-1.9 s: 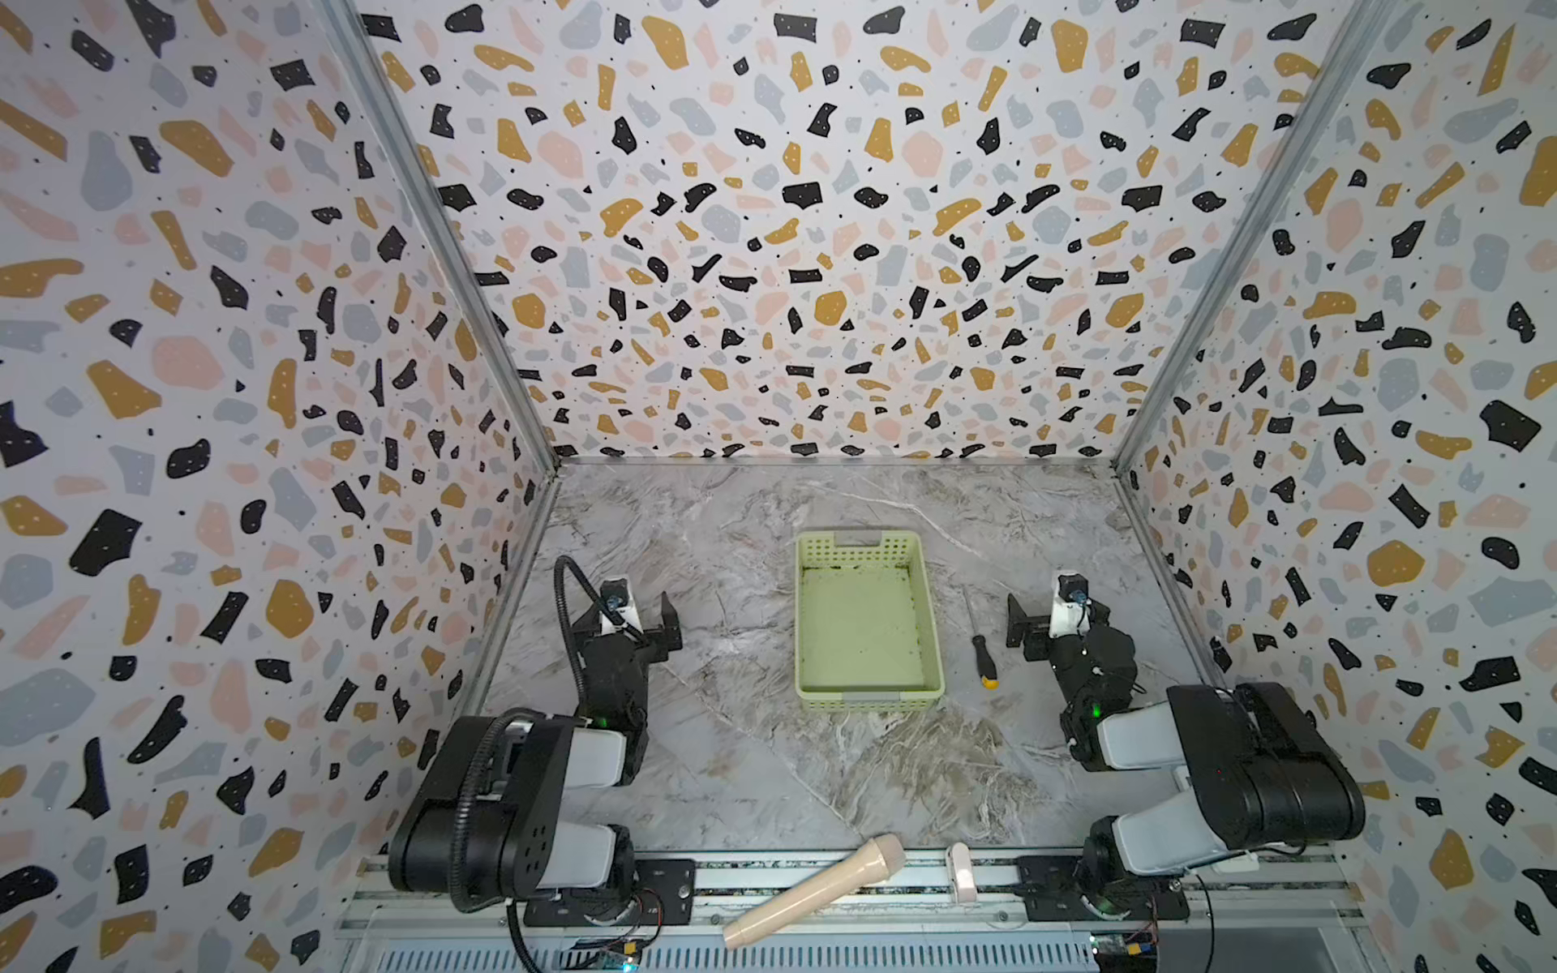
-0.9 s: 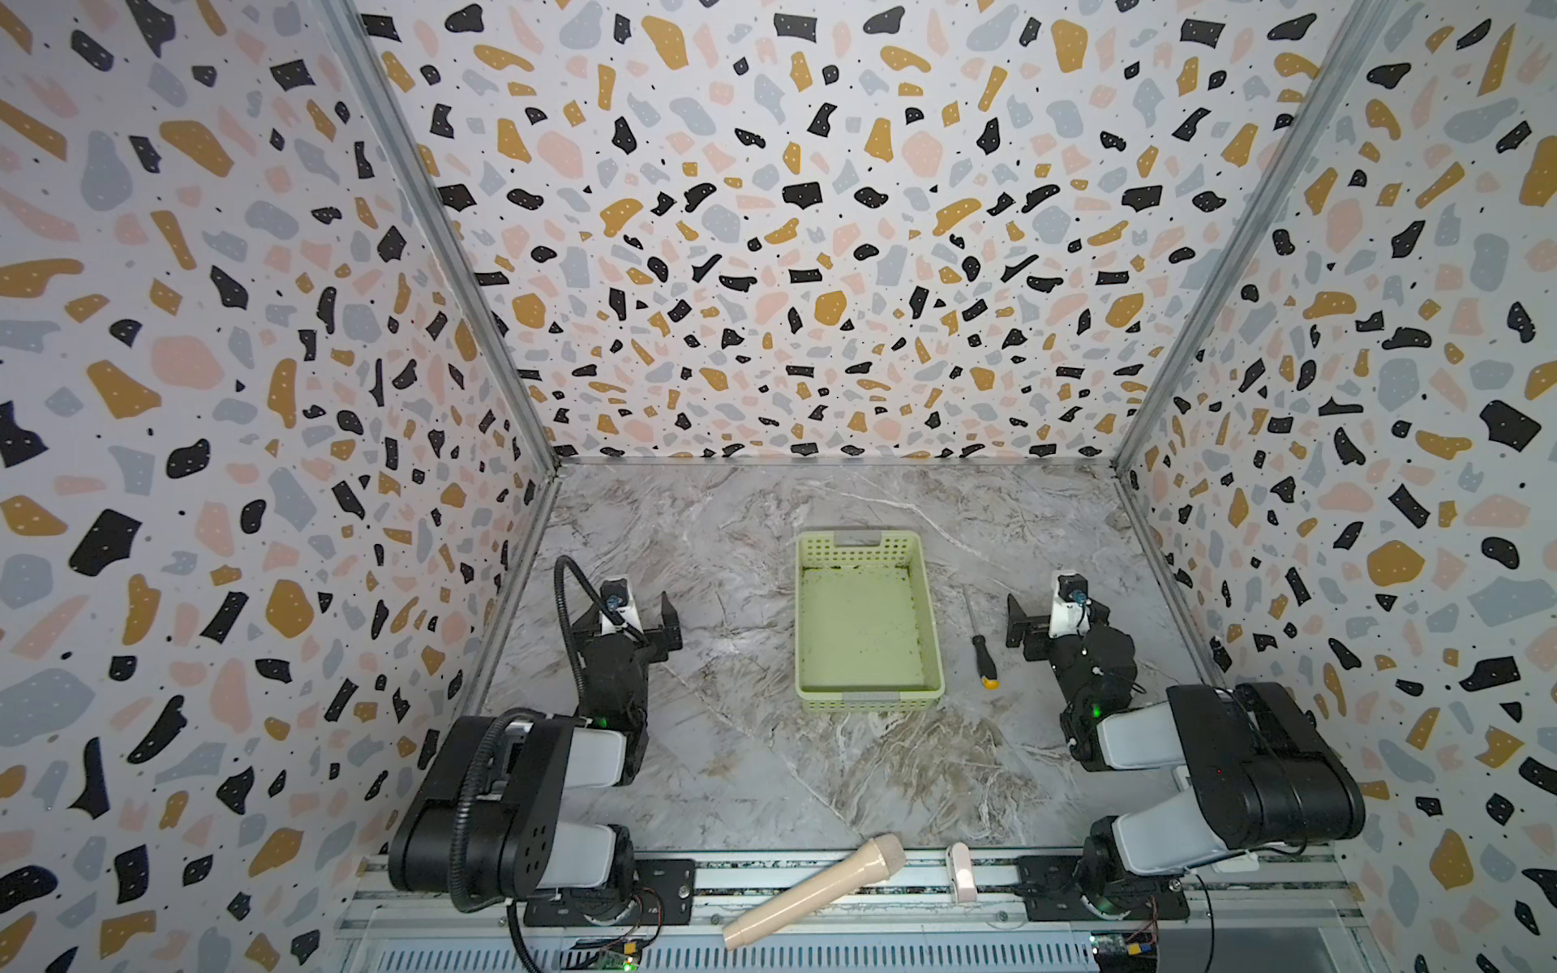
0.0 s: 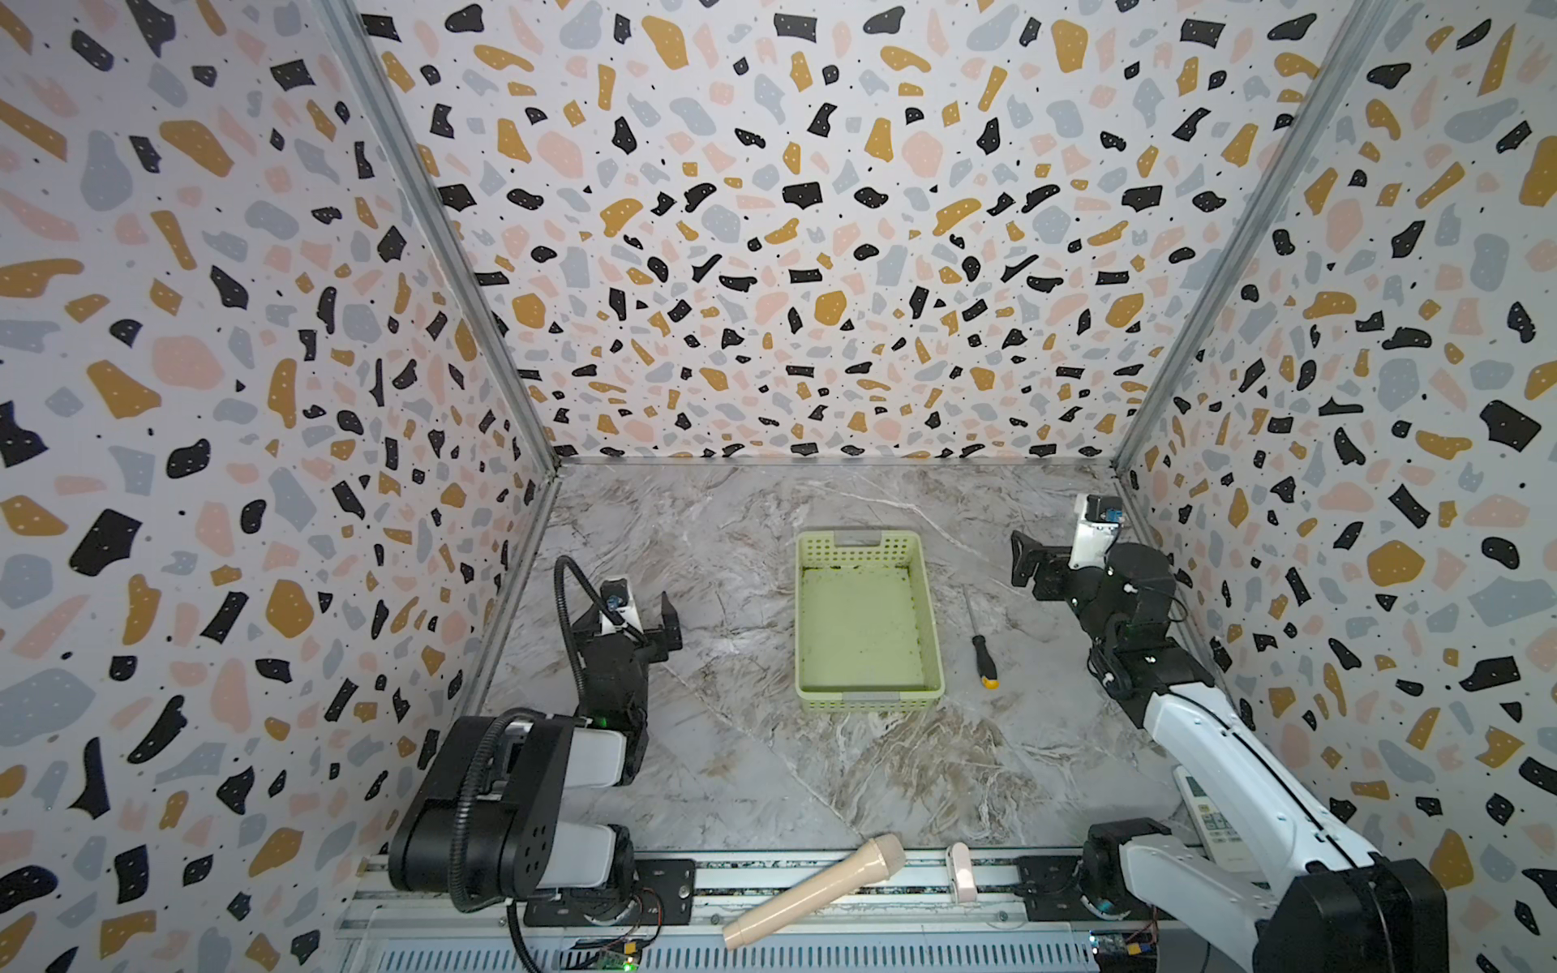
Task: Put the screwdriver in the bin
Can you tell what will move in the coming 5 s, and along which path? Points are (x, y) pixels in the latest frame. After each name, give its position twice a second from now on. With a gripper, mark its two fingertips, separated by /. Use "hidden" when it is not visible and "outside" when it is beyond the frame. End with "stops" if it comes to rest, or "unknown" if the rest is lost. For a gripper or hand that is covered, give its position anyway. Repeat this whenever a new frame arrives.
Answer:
left gripper: (594, 598)/(664, 591) (559, 533)/(638, 509) (582, 509)/(654, 489) (649, 524)/(713, 518) (676, 530)/(736, 530) stops
right gripper: (1012, 533)/(1092, 535) (998, 604)/(1060, 603) (979, 643)/(1027, 638) (977, 656)/(1011, 651) (977, 662)/(1002, 657) (978, 658)/(999, 653) (978, 651)/(998, 646) (931, 607)/(951, 602) (877, 628)/(897, 620) (854, 645)/(876, 635) (855, 643)/(882, 633)

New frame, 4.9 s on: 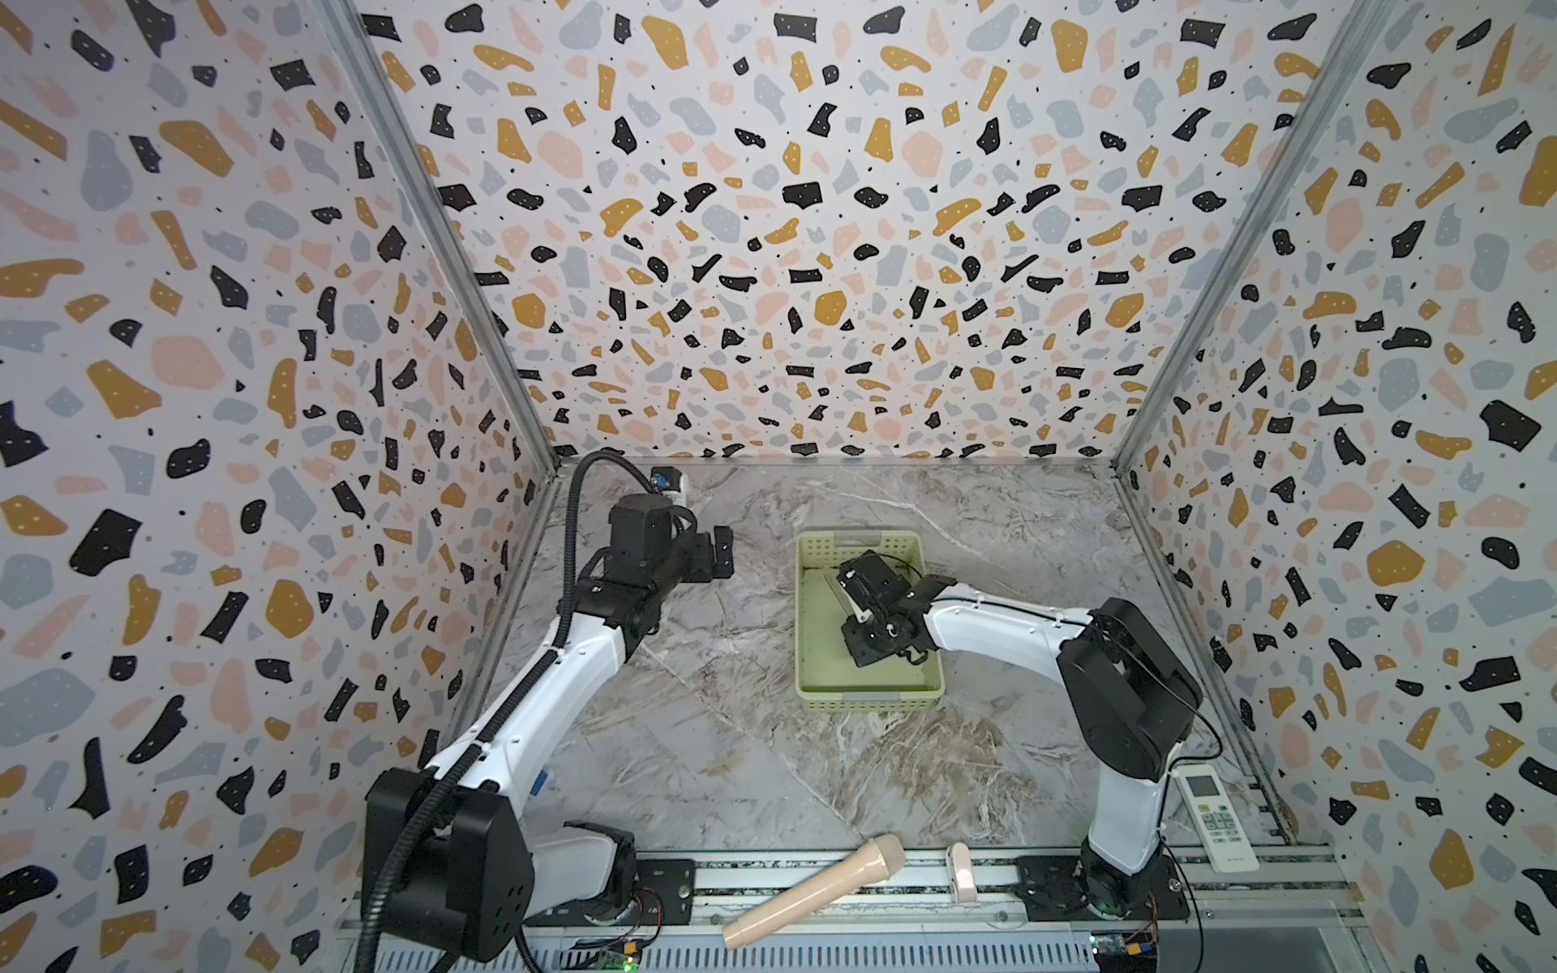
left gripper: (672, 530)/(727, 528) (672, 530)/(727, 528) (640, 545)/(708, 545) (599, 562)/(676, 547) (613, 582)/(686, 579) (611, 587)/(684, 584) (611, 595)/(682, 592) (603, 600)/(673, 595) stops
right gripper: (854, 645)/(878, 635) (861, 630)/(903, 618) (983, 506)/(1051, 506) (1015, 557)/(1083, 557) (1010, 572)/(1081, 572) (1024, 579)/(1098, 582) (1022, 587)/(1097, 592) (1012, 595)/(1087, 597) stops

